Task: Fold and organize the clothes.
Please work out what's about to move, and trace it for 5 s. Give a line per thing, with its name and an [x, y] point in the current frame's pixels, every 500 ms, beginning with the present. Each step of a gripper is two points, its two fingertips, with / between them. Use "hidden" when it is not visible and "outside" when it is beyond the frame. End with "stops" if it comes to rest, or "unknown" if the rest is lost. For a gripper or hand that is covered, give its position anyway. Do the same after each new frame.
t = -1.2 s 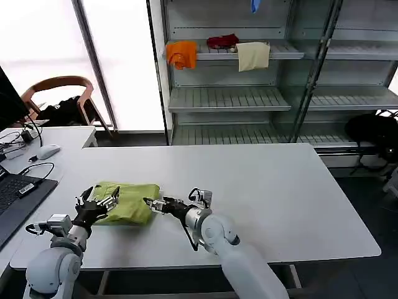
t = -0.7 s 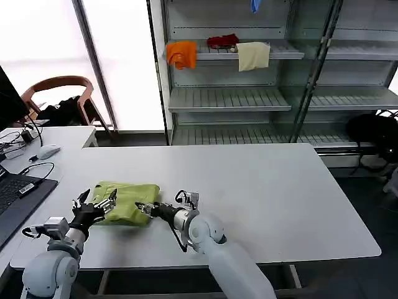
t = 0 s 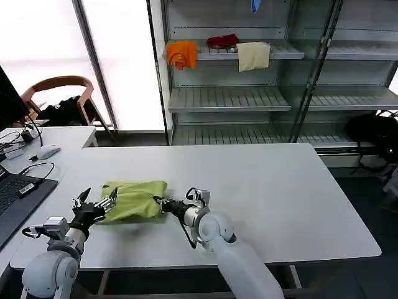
folded green shirt: [131, 201] [159, 197] [188, 194] [192, 193] [197, 191] [200, 191] stops
robot's left gripper: [92, 187]/[115, 186] [92, 189]/[115, 188] [95, 188]/[118, 187] [96, 190]/[119, 189] [96, 192]/[119, 191] [96, 192]/[118, 191] [95, 196]/[117, 195] [94, 197]/[116, 196] [93, 196]/[116, 195] [87, 195]/[111, 194] [91, 192]/[113, 191]
robot's right gripper: [154, 196]/[154, 196] [179, 191]/[179, 191] [210, 189]/[210, 189] [224, 184]/[224, 184] [217, 186]/[232, 182] [221, 185]/[238, 177] [212, 189]/[229, 179] [211, 198]/[227, 187] [212, 199]/[229, 190] [246, 183]/[264, 177] [283, 178]/[303, 173]

